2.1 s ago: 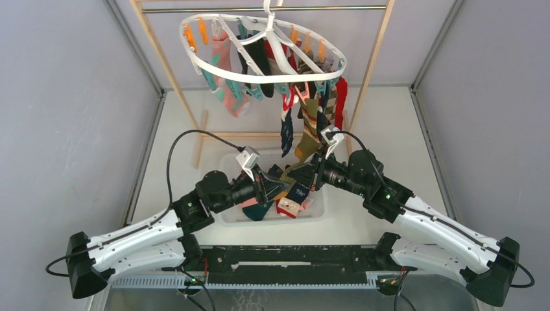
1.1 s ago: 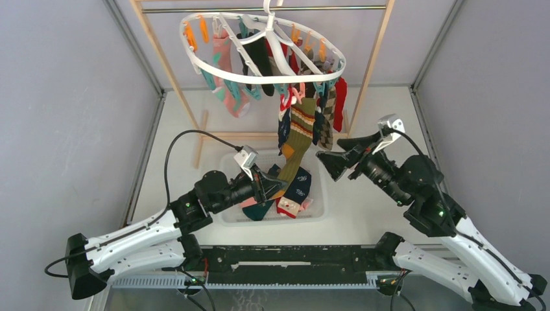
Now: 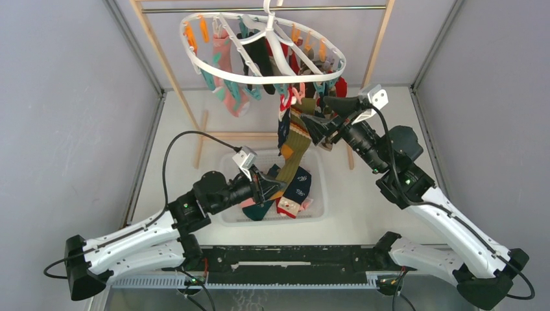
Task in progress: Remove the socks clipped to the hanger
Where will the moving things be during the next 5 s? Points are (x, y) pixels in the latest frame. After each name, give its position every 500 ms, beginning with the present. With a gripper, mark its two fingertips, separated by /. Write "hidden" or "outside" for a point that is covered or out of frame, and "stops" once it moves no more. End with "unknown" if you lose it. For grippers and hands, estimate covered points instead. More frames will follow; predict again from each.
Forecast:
olive striped sock: (296, 144) (296, 145) (296, 144) (297, 145) (294, 160) (282, 179) (276, 179) (266, 179) (267, 180) (268, 182) (267, 188)
navy sock with red and cream cuff: (284, 120) (284, 120) (285, 122) (290, 121) (291, 119) (292, 123) (293, 121) (319, 108) (319, 109) (327, 104) (333, 98)
pink sock with teal patches: (228, 76) (229, 71) (228, 77) (226, 77) (226, 77) (232, 72) (217, 83) (228, 87) (220, 94) (224, 101) (229, 106)
white round clip hanger: (263, 51) (263, 51) (265, 52) (263, 52) (267, 53) (271, 53) (262, 54) (269, 56) (268, 56) (271, 56) (274, 56)
robot's left gripper: (285, 183)/(285, 183) (284, 184)/(284, 184) (284, 182)/(284, 182) (284, 182)/(284, 182) (284, 182)/(284, 182) (283, 182)/(283, 182) (274, 179)/(274, 179) (255, 184)/(255, 184) (249, 192)/(249, 192) (247, 195)/(251, 196) (239, 194)/(255, 196)
robot's right gripper: (302, 112)/(324, 97) (294, 99)/(315, 85) (292, 91)/(312, 79) (297, 85)/(311, 78) (306, 80)/(307, 80) (304, 83)/(312, 79) (302, 106)/(321, 97) (307, 136)/(324, 130) (305, 155)/(321, 149) (301, 171)/(317, 164) (306, 181)/(321, 175)

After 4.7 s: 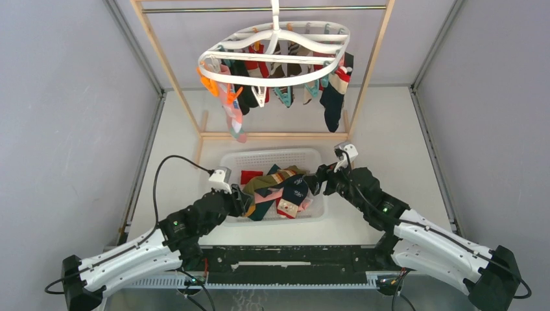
navy sock with red and cream cuff: (335, 98) (332, 99) (336, 95) (338, 89) (335, 89) (337, 85) (338, 87) (338, 90) (336, 92) (334, 94) (335, 97)
pink sock with teal patches: (231, 104) (228, 108) (230, 115) (241, 116) (238, 117) (241, 117) (239, 116) (235, 116) (232, 114) (230, 113) (230, 111)
white round clip hanger: (274, 56) (274, 56) (278, 55) (284, 53) (286, 53) (286, 53) (284, 53) (281, 54) (278, 55) stops
robot's left gripper: (244, 195)/(252, 196) (237, 195)/(257, 196) (236, 195)/(257, 196) (235, 195)/(256, 196) (234, 193)/(255, 194) stops
robot's right gripper: (304, 176)/(319, 170) (307, 182)/(322, 176) (310, 185)/(326, 179) (319, 177)/(335, 173) (326, 165)/(343, 163) (329, 148)/(345, 148) (335, 131)/(351, 132) (334, 124)/(349, 124) (332, 106)/(347, 105) (323, 109)/(331, 108) (324, 111)/(326, 111)

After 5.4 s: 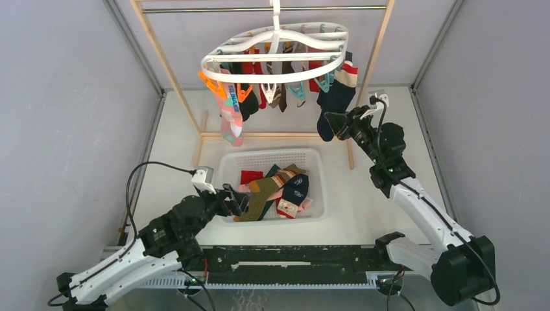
navy sock with red and cream cuff: (336, 100) (335, 108) (332, 115) (324, 122) (307, 128) (290, 135) (283, 137) stops
pink sock with teal patches: (229, 109) (228, 110) (228, 105) (223, 102) (225, 91) (229, 78) (229, 75) (227, 78) (230, 75) stops
white round clip hanger: (275, 55) (274, 56) (273, 56) (270, 56) (267, 54) (264, 52) stops
robot's left gripper: (230, 191)/(250, 193) (229, 191)/(250, 193) (230, 190)/(250, 193) (243, 185)/(262, 189) (255, 179)/(273, 186) (270, 174)/(286, 186) (271, 171)/(287, 184) (268, 167)/(287, 180) (273, 164)/(287, 174) (284, 167)/(284, 167) (281, 168)/(281, 168)
robot's right gripper: (326, 113)/(327, 112) (325, 122)/(326, 121) (322, 129)/(324, 128) (312, 137)/(313, 136) (297, 146)/(298, 145) (283, 156)/(284, 155) (277, 159)/(277, 159) (276, 160)/(276, 160) (275, 160)/(275, 160) (276, 161)/(276, 161) (277, 163)/(285, 157)

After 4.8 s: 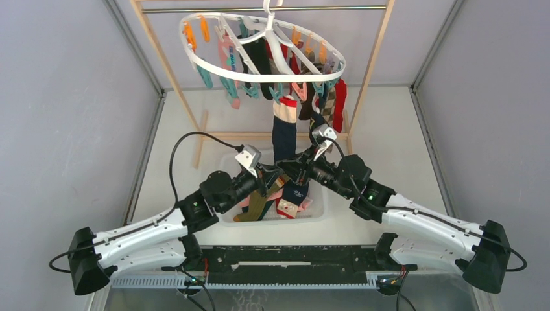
navy sock with red and cream cuff: (284, 137) (284, 136) (286, 132) (285, 131) (284, 131) (285, 131) (288, 131) (291, 131) (294, 129) (296, 135) (299, 147)
pink sock with teal patches: (229, 72) (233, 74) (230, 73) (231, 75) (230, 74) (232, 74) (227, 78) (229, 84) (227, 88) stops
robot's right gripper: (277, 162)/(279, 160) (282, 158)/(295, 149) (292, 134)/(308, 123) (288, 111)/(306, 99) (281, 106)/(299, 93) (277, 94)/(296, 79) (270, 92)/(289, 78) (278, 87)/(297, 74) (293, 80)/(309, 70) (294, 80)/(309, 71) (299, 76)/(304, 72)

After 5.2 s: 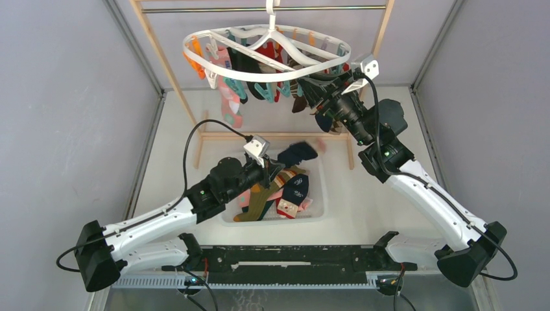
navy sock with red and cream cuff: (300, 153) (288, 166) (274, 167) (257, 170) (248, 173) (244, 178) (245, 180) stops
pink sock with teal patches: (229, 89) (226, 88) (224, 90) (221, 93) (221, 95) (223, 98) (225, 100) (226, 102) stops
robot's left gripper: (284, 164)/(284, 164) (281, 164)/(281, 164) (268, 162)/(268, 162) (247, 164)/(247, 164) (238, 170)/(238, 170) (235, 180)/(235, 180) (237, 194)/(242, 194) (232, 196)/(251, 196) (228, 175)/(252, 175) (221, 155)/(246, 153) (222, 134)/(247, 131)
robot's right gripper: (299, 75)/(305, 72) (299, 76)/(304, 72) (293, 91)/(309, 82) (303, 119)/(322, 109) (316, 131)/(335, 123) (318, 135)/(338, 128) (319, 138)/(338, 131) (321, 140)/(340, 134) (323, 143)/(342, 137) (326, 148)/(345, 142) (328, 151)/(347, 145)

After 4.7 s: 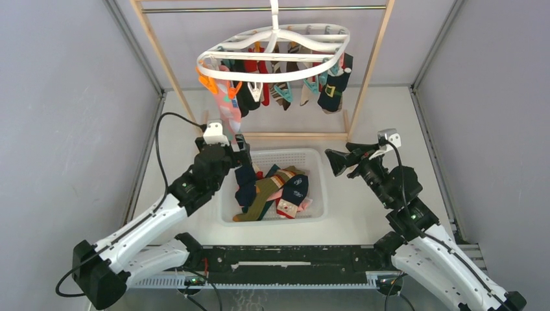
pink sock with teal patches: (229, 103) (228, 104) (230, 103) (238, 105) (242, 111) (242, 114) (239, 114) (235, 114) (234, 113) (236, 117) (243, 123)
robot's left gripper: (222, 146)/(247, 144) (224, 129)/(249, 126) (238, 125)/(241, 125) (246, 121)/(246, 121) (251, 124)/(251, 124) (251, 126)/(251, 126) (250, 127)/(250, 127) (247, 127)/(247, 127) (247, 127)/(247, 127) (237, 126)/(253, 127) (227, 131)/(250, 132)
robot's right gripper: (327, 149)/(346, 143) (329, 153)/(348, 147) (331, 154)/(350, 148) (329, 157)/(347, 150) (312, 159)/(330, 150) (285, 162)/(301, 150) (264, 151)/(281, 138) (256, 152)/(272, 140) (258, 152)/(263, 148) (259, 154)/(259, 154) (266, 160)/(266, 160)

